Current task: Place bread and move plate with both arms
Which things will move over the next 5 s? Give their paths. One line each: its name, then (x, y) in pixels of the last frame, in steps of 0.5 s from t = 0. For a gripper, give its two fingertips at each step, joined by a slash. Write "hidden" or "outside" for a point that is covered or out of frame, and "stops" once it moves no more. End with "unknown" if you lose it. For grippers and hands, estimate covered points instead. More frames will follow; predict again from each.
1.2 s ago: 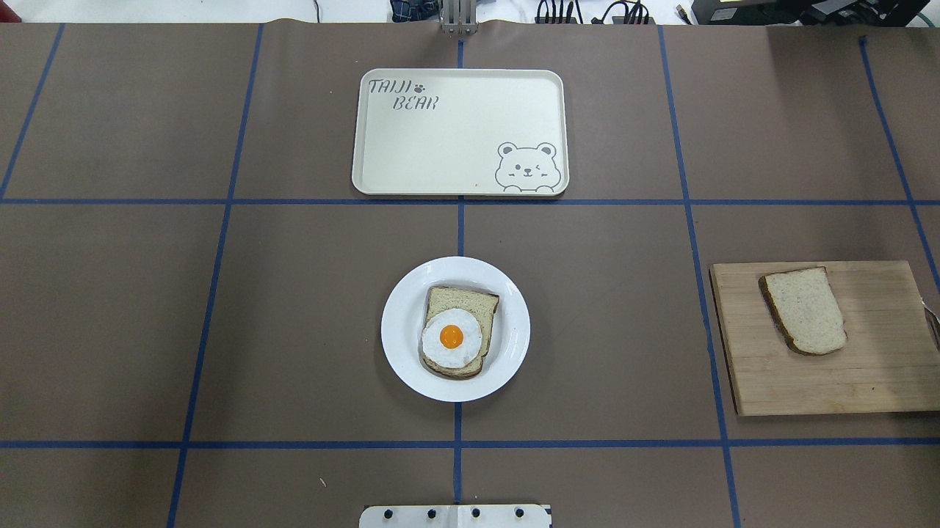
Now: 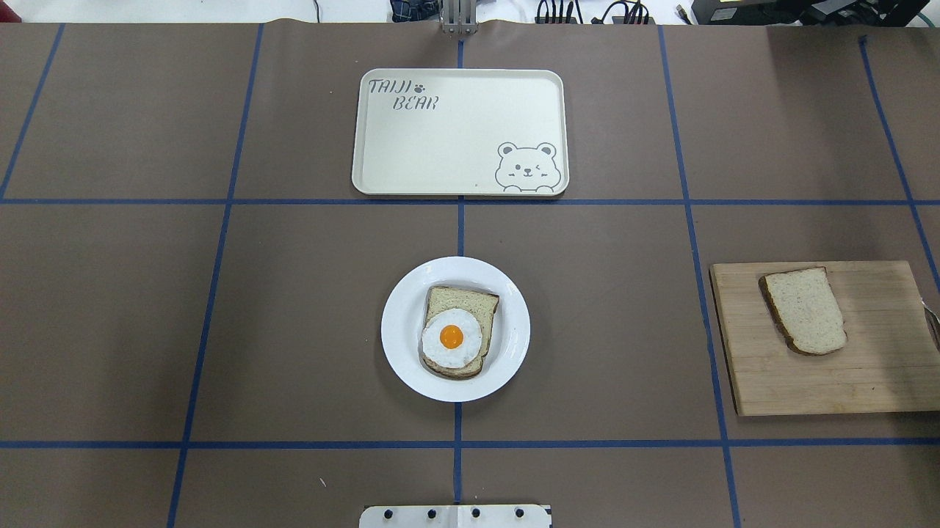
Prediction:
plain bread slice: (805, 309) (805, 309) (805, 309) (805, 309) (805, 309) (805, 309) (804, 309) (804, 308) (812, 295) (821, 278) (796, 250)
robot's right gripper: outside outside (916, 231)/outside (853, 277)/(896, 278) (811, 280)/(840, 280) (806, 285)/(826, 284) (811, 287)/(815, 287) (821, 282)/(824, 282) (853, 261)/(854, 261) (848, 244)/(848, 244) (825, 217)/(825, 217)

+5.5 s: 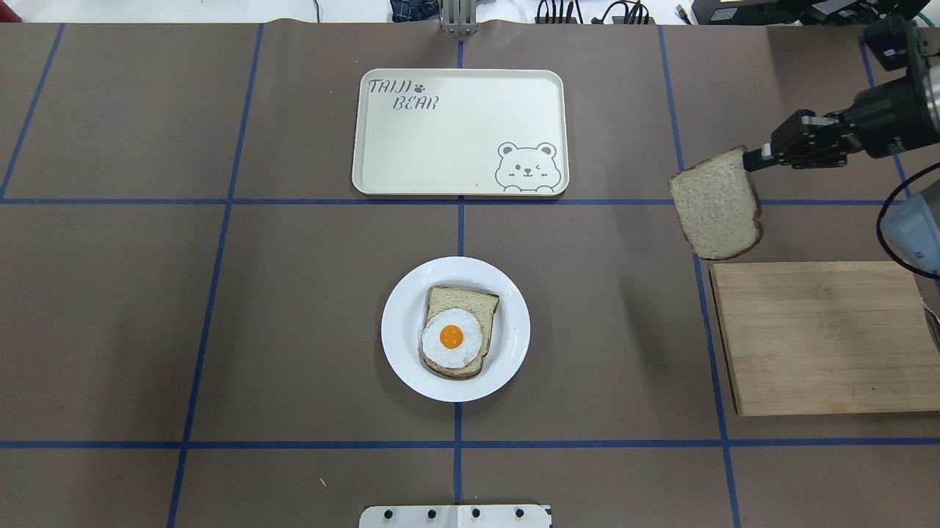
plain bread slice: (717, 204) (557, 222) (496, 273) (448, 329) (450, 331) (455, 330) stops
robot's left gripper: outside outside outside outside outside outside outside outside outside/(6, 146) (97, 175)/(139, 171) (223, 244)/(263, 236)
robot's right gripper: (740, 164)/(741, 164) (581, 181)/(581, 181) (479, 260)/(480, 260) (461, 301)/(461, 301) (475, 304)/(476, 304) (491, 303)/(492, 304) (488, 275)/(525, 281) (561, 198)/(614, 211) (702, 146)/(761, 140) (895, 159)/outside outside

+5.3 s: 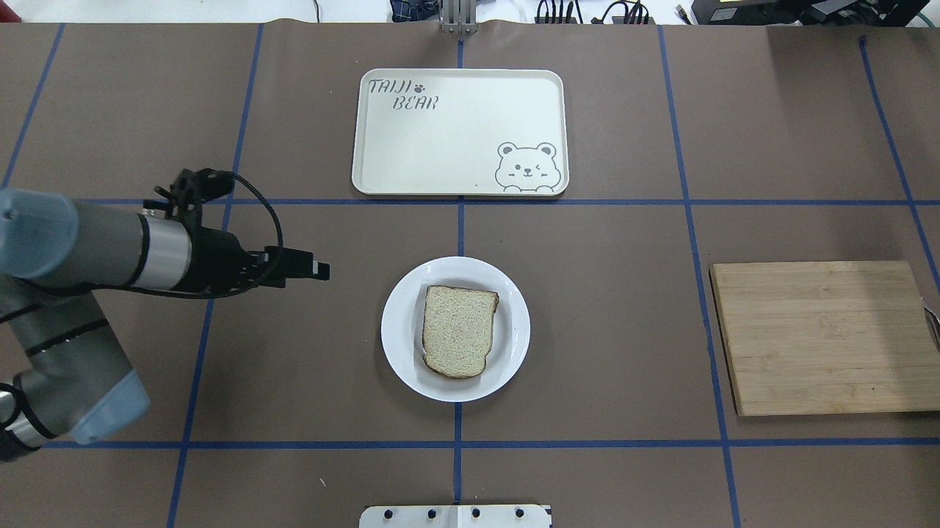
plain bread slice: (458, 330) (458, 330) (458, 330) (458, 330) (461, 331) (465, 331) (468, 342) (474, 347) (481, 345) (488, 316) (489, 250)
white round plate: (455, 329) (455, 329) (455, 329) (455, 329) (458, 329) (462, 329) (466, 329) (469, 330) (472, 329) (477, 302) (477, 241)
bread slice with egg: (458, 333) (458, 333) (458, 333) (458, 333) (461, 333) (465, 333) (468, 335) (472, 335) (475, 335) (479, 308) (480, 247)
fried egg: hidden hidden hidden hidden hidden hidden hidden hidden (470, 340) (474, 313) (477, 251)
robot's left gripper: (288, 280)/(328, 273) (347, 319)/(383, 310) (373, 328)/(392, 323) (380, 335)/(395, 331) (388, 351)/(400, 347) (399, 352)/(408, 350) (407, 357)/(414, 355) (410, 357)/(413, 356) (414, 355)/(417, 354) (421, 331)/(423, 329) (427, 275)/(428, 273)

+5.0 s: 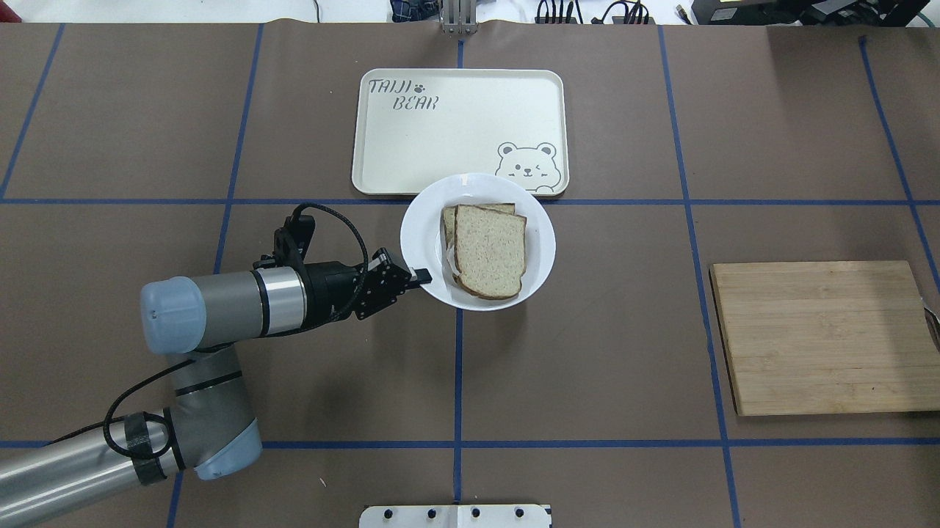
plain bread slice: (489, 251) (473, 158) (463, 115) (467, 107) (474, 108) stops
white round plate: (477, 242) (459, 156) (449, 117) (451, 112) (458, 114) stops
bread slice with egg: (480, 248) (458, 159) (448, 121) (452, 115) (459, 116) stops
fried egg: (477, 252) (461, 162) (454, 122) (458, 116) (466, 119) (473, 122) stops
robot's left gripper: (427, 276)/(429, 274) (423, 198)/(424, 196) (426, 154)/(427, 152) (447, 147)/(448, 144) (453, 168)/(462, 146) (440, 195)/(460, 151) (394, 225)/(430, 196) (248, 208)/(295, 208) (54, 175)/(103, 200) outside outside

